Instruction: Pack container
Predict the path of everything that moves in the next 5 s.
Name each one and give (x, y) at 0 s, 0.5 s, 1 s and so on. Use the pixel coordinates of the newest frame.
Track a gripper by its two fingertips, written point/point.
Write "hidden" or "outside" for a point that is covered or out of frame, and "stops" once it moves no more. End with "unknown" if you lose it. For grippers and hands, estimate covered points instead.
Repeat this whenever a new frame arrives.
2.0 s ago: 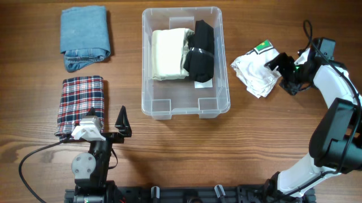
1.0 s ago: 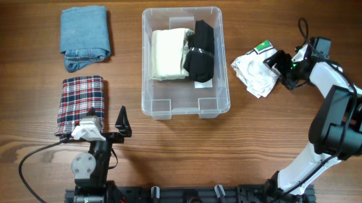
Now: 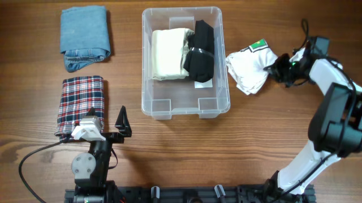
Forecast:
white garment with green label: (252, 67) (244, 24) (171, 30) (173, 42) (181, 41) stops
robot's right gripper: (266, 69)/(267, 71) (252, 8)/(254, 10) (178, 23)/(180, 24) (176, 36)/(178, 37) (193, 28)/(203, 33) (192, 24)/(204, 29) (185, 30)/(196, 31) (196, 45)/(196, 45) (193, 21)/(196, 21) (198, 31)/(198, 31) (189, 7)/(191, 8)

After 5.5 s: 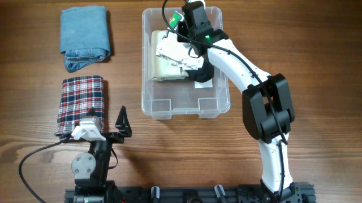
robot's left gripper: (95, 108)/(123, 107) (95, 108)/(123, 107) (95, 108)/(123, 107) (95, 108)/(123, 107) (95, 108)/(123, 107) (95, 108)/(123, 107) (95, 108)/(123, 107) (95, 108)/(123, 107) (95, 108)/(123, 107) (87, 104)/(118, 104) (80, 97)/(112, 90)
robot's right gripper: (186, 27)/(187, 27) (196, 16)/(196, 16) (194, 54)/(194, 54) (188, 25)/(190, 25) (190, 33)/(192, 33) (198, 7)/(209, 7) (282, 23)/(309, 38) (303, 32)/(327, 52) stops

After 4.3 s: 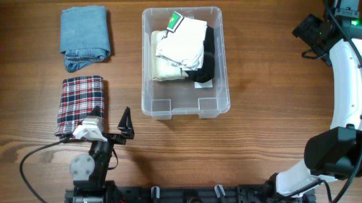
folded plaid cloth: (81, 107) (81, 107) (81, 107) (81, 107) (81, 107) (81, 107) (81, 107) (81, 107) (80, 108) (80, 107) (73, 71)
robot's left gripper: (99, 106)/(127, 108) (77, 99)/(109, 92) (80, 108)/(111, 100) (75, 114)/(103, 103) (69, 107)/(97, 103) (86, 98)/(114, 101) (82, 99)/(109, 104) (77, 105)/(104, 110) (75, 104)/(102, 109) (86, 107)/(92, 108) (69, 66)/(74, 65)

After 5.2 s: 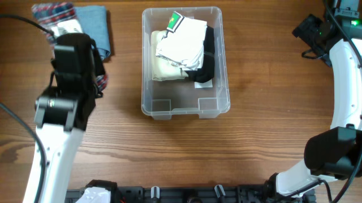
folded plaid cloth: (69, 48) (177, 44) (189, 72) (183, 76) (188, 72) (189, 82) (188, 85) (187, 85) (186, 89) stops
robot's left gripper: (74, 51)/(81, 50) (171, 59)/(177, 65) (187, 77)/(190, 84) (181, 75)/(183, 88) (179, 54)/(190, 79) (181, 62)/(195, 85) (213, 67)/(213, 67) (211, 86)/(211, 86) (197, 101)/(197, 101) (213, 63)/(213, 63) (206, 80)/(206, 80)

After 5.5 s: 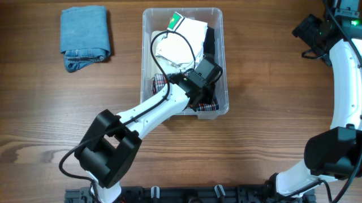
folded blue jeans: (85, 37) (85, 37) (85, 37) (85, 41) (86, 49) (86, 56) (86, 56) (86, 56) (86, 56) (88, 54) (90, 51)
robot's left gripper: (201, 91)/(206, 92) (119, 29)/(155, 28) (78, 16)/(78, 16) (79, 47)/(79, 47) (87, 69)/(87, 69) (70, 56)/(84, 48) (74, 55)/(87, 47) (54, 71)/(61, 57) (63, 81)/(66, 66) (79, 71)/(84, 58) (84, 66)/(84, 66)

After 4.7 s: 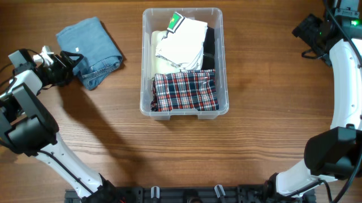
folded blue jeans: (90, 52) (89, 51) (111, 51) (165, 56) (186, 56) (186, 54) (190, 53) (196, 65) (192, 67) stops
robot's left gripper: (80, 69)/(85, 58) (84, 66)/(84, 65) (67, 37)/(67, 36) (155, 45)/(156, 45) (184, 67)/(185, 67) (181, 63)/(181, 64) (190, 57)/(191, 57) (197, 68)/(203, 68) (169, 70)/(178, 68) (159, 30)/(164, 29) (186, 50)/(186, 50)

